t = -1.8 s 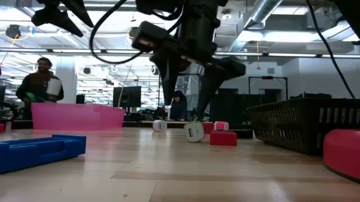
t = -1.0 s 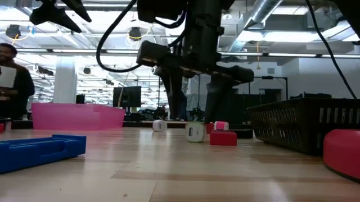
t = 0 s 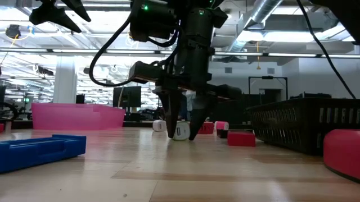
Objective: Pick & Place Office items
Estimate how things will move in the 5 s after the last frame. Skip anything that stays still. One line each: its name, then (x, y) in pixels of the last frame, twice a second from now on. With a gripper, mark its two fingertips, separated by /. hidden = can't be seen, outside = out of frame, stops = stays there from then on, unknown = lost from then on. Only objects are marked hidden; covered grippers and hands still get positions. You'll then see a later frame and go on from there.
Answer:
green and white USB charger: (181, 131) (170, 120) (134, 31) hidden hidden hidden hidden (132, 5) (127, 10) (96, 36) (91, 53)
robot's left gripper: (81, 33)/(90, 23) (78, 35)/(86, 26) (68, 36)/(78, 25) (112, 21)/outside (120, 15)/outside (120, 20)/outside (123, 15)/outside (135, 17)/outside (138, 15)/(142, 1) (116, 35)/(121, 24) (96, 54)/(103, 46)
robot's right gripper: (173, 138)/(190, 140) (161, 125)/(174, 128) (126, 26)/(136, 37) outside outside outside (125, 0)/(132, 13) (126, 3)/(133, 15) (126, 3)/(133, 15) (125, 2)/(140, 24) outside/(188, 13)

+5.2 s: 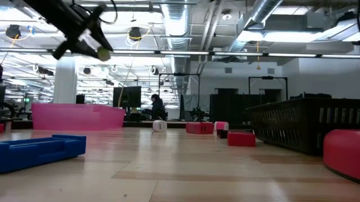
green and white USB charger: (103, 54) (95, 86) (93, 102) (92, 102) hidden hidden hidden hidden hidden hidden hidden
robot's left gripper: (106, 59)/(113, 53) (95, 92)/(103, 88) (92, 106)/(100, 104) (91, 105)/(100, 104) (94, 104)/(106, 102) (126, 75)/(132, 66) (140, 76)/(142, 67) (155, 96)/(161, 92) (157, 109)/(164, 108) (145, 114)/(165, 108) (154, 113)/(168, 107)

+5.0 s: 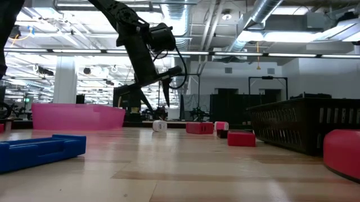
white USB charger: (160, 126) (160, 126) (161, 126) (161, 126) (161, 126) (163, 126) (161, 126) (157, 120) (159, 105) (148, 77) hidden
robot's left gripper: (154, 113)/(168, 107) (156, 120)/(170, 114) (153, 125)/(169, 120) (156, 125)/(169, 119) (155, 125)/(165, 121) (158, 123)/(164, 121) (153, 126)/(165, 122) (151, 132)/(162, 129) (152, 125)/(162, 122) (128, 77)/(136, 74) (80, 94)/(90, 94)

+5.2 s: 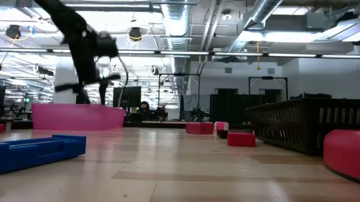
robot's left gripper: (94, 111)/(103, 108) (91, 119)/(100, 117) (97, 116)/(109, 112) (110, 87)/(120, 81) (133, 62)/(137, 53) (134, 29)/(136, 18) (129, 16)/(129, 4) (128, 14)/(129, 2) (129, 13)/outside (129, 10)/outside (129, 10)/outside
robot's right gripper: outside outside outside outside outside outside/(257, 8) (217, 78)/(227, 80) (211, 107)/(220, 105) (213, 110)/(222, 111) (219, 123)/(228, 124) (212, 125)/(221, 127)

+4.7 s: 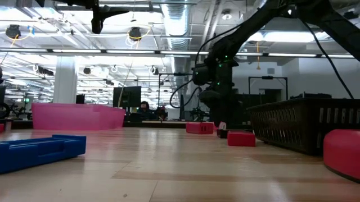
pink and white USB charger: (220, 127) (219, 127) (212, 115) (176, 58) (141, 22) (128, 9) (130, 11) (132, 13) (133, 13) (134, 13) (136, 12)
robot's left gripper: (129, 10)/outside (129, 10)/outside (129, 11)/outside (108, 56)/(114, 47) (86, 48)/(93, 36) (122, 30)/(124, 16) (127, 19)/(129, 4) (126, 19)/(130, 6) (120, 28)/(130, 16) (126, 23)/(138, 16) (125, 17)/(138, 10)
robot's right gripper: (217, 125)/(226, 127) (210, 125)/(220, 127) (213, 126)/(218, 127) (169, 47)/(173, 54) (133, 5)/(134, 16) outside/(125, 10) (126, 0)/(127, 11) (129, 7)/(131, 17) (131, 4)/(132, 14) (134, 6)/(135, 15) (135, 4)/(136, 13)

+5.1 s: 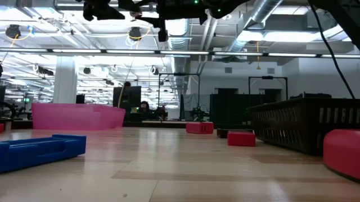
pink and white USB charger: (136, 11) (132, 7) (132, 7) (133, 5) (132, 2) (132, 3) (132, 2) (132, 2) (128, 1) (115, 0) (97, 18)
robot's left gripper: (126, 17)/(138, 10) (126, 16)/(138, 8) (129, 14)/(135, 10) (130, 13)/(136, 8) (127, 12)/(137, 3) (128, 10)/(136, 3) (129, 8)/(134, 4) (129, 7)/outside (130, 6)/(135, 1) outside (95, 9)/(101, 6)
robot's right gripper: (134, 4)/(135, 13) outside/(132, 10) outside/(131, 9) outside/(131, 5) outside/(130, 3) outside/(131, 4) outside/(130, 4) outside/(129, 2) outside/(129, 1) outside outside

